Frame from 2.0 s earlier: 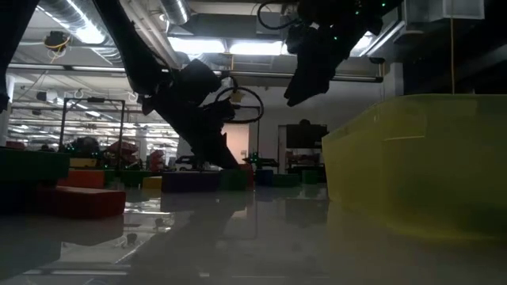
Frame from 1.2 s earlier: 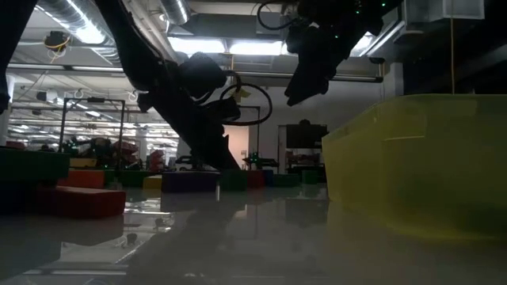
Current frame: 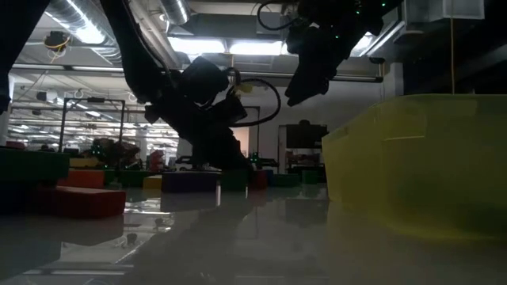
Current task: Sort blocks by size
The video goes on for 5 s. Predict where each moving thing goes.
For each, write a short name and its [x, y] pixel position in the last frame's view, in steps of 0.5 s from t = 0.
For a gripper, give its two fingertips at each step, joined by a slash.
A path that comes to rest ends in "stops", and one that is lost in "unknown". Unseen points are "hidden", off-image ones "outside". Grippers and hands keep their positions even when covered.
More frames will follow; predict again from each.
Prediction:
small red block: [257, 180] [263, 150] [269, 120] [273, 96] [279, 81] [282, 75] [303, 68] [334, 59] hidden hidden hidden
robot's left gripper: [257, 178]/[256, 180] [257, 178]/[257, 178] [266, 123]/[268, 123] [266, 96]/[269, 98] [272, 80]/[275, 81] [274, 71]/[278, 73] [273, 71]/[280, 71] [265, 94]/[271, 96] [265, 96]/[271, 97] [258, 102]/[268, 98] [215, 130]/[229, 128]
robot's right gripper: [287, 90]/[290, 99] [287, 89]/[290, 99] [284, 86]/[292, 100] [271, 70]/[279, 87] [272, 62]/[278, 82] [273, 59]/[277, 76] [282, 55]/[284, 71] [408, 39]/[405, 64] outside outside outside

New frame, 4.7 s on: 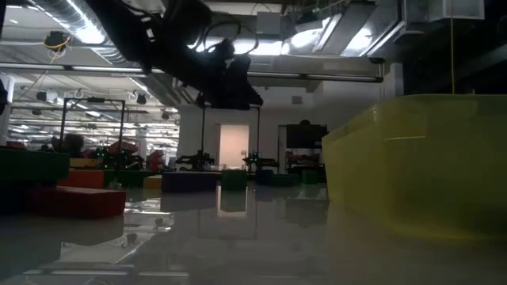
small blue block: hidden hidden hidden hidden hidden [215, 149] [267, 83] [277, 44] [281, 35] [305, 47] [341, 66]
robot's left gripper: [249, 108]/[261, 104] [190, 144]/[204, 142] [163, 156]/[179, 155] [159, 173]/[176, 172] [166, 175]/[174, 175] [237, 144]/[241, 137] [279, 84]/[276, 68] [288, 45]/[282, 25] [292, 39]/[286, 18] [296, 55]/[291, 23] [279, 105]/[278, 81]
robot's right gripper: outside outside outside/[484, 101] outside/[479, 102] outside/[479, 102] [476, 94]/[428, 97] [330, 58]/[314, 57] [297, 16]/[281, 17] [280, 29]/[268, 26] [290, 44]/[282, 42] [473, 47]/[447, 59]

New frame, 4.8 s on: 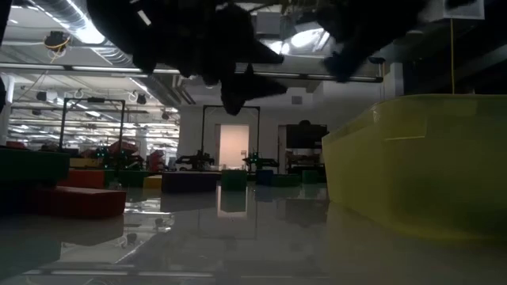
long purple block: [189, 182] [189, 182] [189, 182] [189, 182] [189, 182] [194, 178] [202, 171] [267, 104] [337, 38] hidden hidden
robot's left gripper: [285, 91]/[282, 65] [278, 109]/[275, 86] [277, 113]/[274, 97] [225, 134]/[220, 125] [197, 153]/[194, 149] [191, 173]/[192, 173] [187, 187]/[187, 188] [286, 78]/[286, 72] [373, 76]/[376, 68] [332, 58]/[337, 33] [103, 60]/[120, 35]
robot's right gripper: [351, 61]/[339, 63] outside outside outside outside outside outside [490, 95]/[449, 98] [459, 102]/[426, 104] [455, 101]/[423, 103] [448, 99]/[416, 102]

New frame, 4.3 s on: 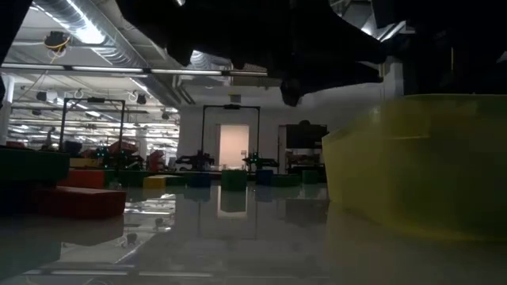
long green block: [30, 165] [30, 165] [30, 165] [30, 165] [30, 165] [30, 165] [32, 165] [193, 83] [354, 67] hidden hidden
robot's left gripper: [376, 72]/[385, 52] [191, 56]/[201, 25] [38, 73]/[63, 51] [2, 124]/[29, 110] [2, 150]/[28, 142] [0, 174]/[25, 170] [26, 169]/[33, 167] [214, 90]/[222, 80] [348, 81]/[360, 62] [304, 107]/[315, 81] [154, 157]/[134, 137]
robot's right gripper: [459, 101]/[426, 103] [447, 99]/[416, 102] [447, 99]/[412, 101] [447, 99]/[412, 101] [447, 99]/[411, 101] [447, 99]/[412, 101] [447, 99]/[412, 101] [432, 93]/[398, 97] [423, 89]/[390, 93] stops

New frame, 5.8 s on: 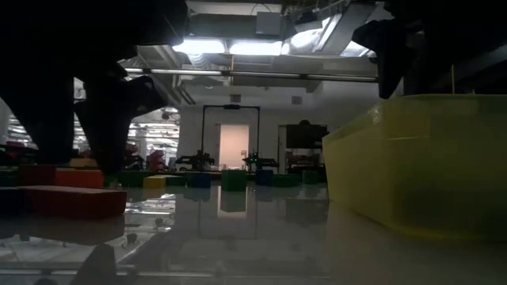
long red block: [73, 202] [73, 202] [73, 202] [207, 153] hidden hidden hidden hidden hidden hidden hidden
robot's left gripper: [111, 172]/[69, 164] [110, 183]/[66, 182] [108, 214]/[68, 223] [238, 154]/[233, 152] [360, 59]/[365, 49] [372, 88]/[381, 77] [311, 83]/[316, 75] [262, 95]/[264, 88] [251, 112]/[253, 106] [247, 117]/[248, 112] [247, 117]/[248, 112]
robot's right gripper: [415, 89]/[384, 92] [414, 88]/[383, 92] [420, 91]/[388, 94] [403, 99]/[377, 94] [375, 111]/[357, 105] [345, 124]/[334, 119] [311, 118]/[309, 118] [306, 154]/[305, 152] [304, 169]/[303, 166] [313, 171]/[311, 168] [314, 171]/[312, 168]

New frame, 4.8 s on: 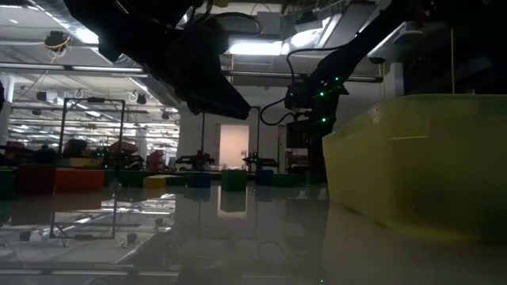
small green block: [313, 177] [317, 177] [323, 177] [323, 177] [324, 177] [326, 177] hidden hidden [330, 181] [329, 182] hidden
robot's right gripper: [314, 172]/[312, 168] [315, 170]/[315, 169] [323, 167]/[323, 167] [325, 167]/[324, 165] [325, 170]/[323, 168] [327, 175]/[326, 173] [336, 176]/[335, 175] [340, 176]/[338, 176] [338, 176]/[334, 176] [344, 174]/[332, 170] [342, 152]/[331, 151]

